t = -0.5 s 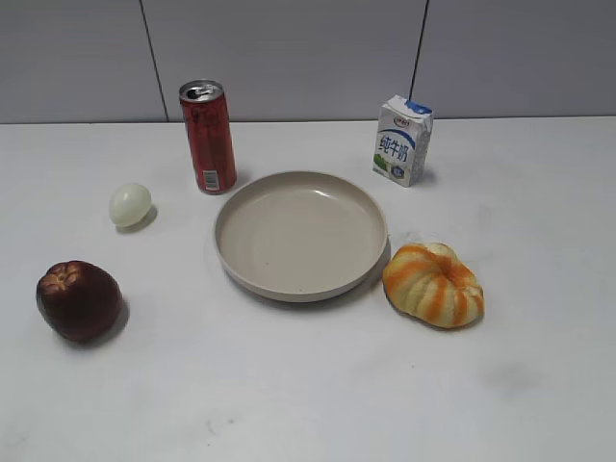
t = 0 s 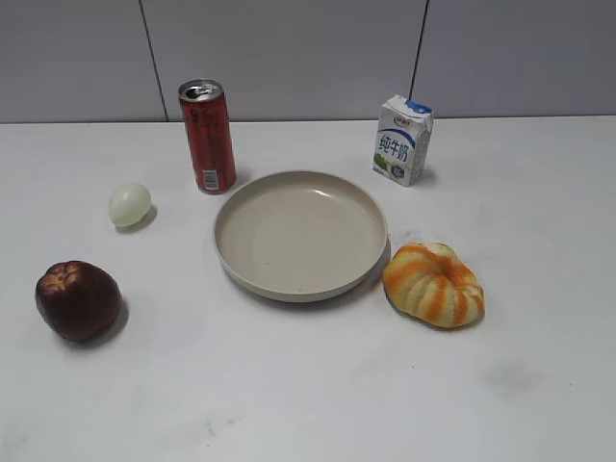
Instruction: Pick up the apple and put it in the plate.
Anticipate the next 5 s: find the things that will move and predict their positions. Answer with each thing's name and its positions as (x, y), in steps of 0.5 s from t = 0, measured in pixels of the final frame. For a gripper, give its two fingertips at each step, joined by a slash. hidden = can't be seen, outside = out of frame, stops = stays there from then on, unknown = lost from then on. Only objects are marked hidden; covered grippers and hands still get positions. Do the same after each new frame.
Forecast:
dark red apple: (79, 300) (79, 300) (79, 300) (77, 301) (95, 257) (255, 177) (271, 189) (280, 204) (285, 213) stops
robot's left gripper: outside outside (12, 251)/(60, 272) (50, 276)/(93, 296) (62, 254)/(103, 272) (231, 151)/(264, 174) (264, 190)/(298, 216) (207, 108)/(252, 133) outside outside outside

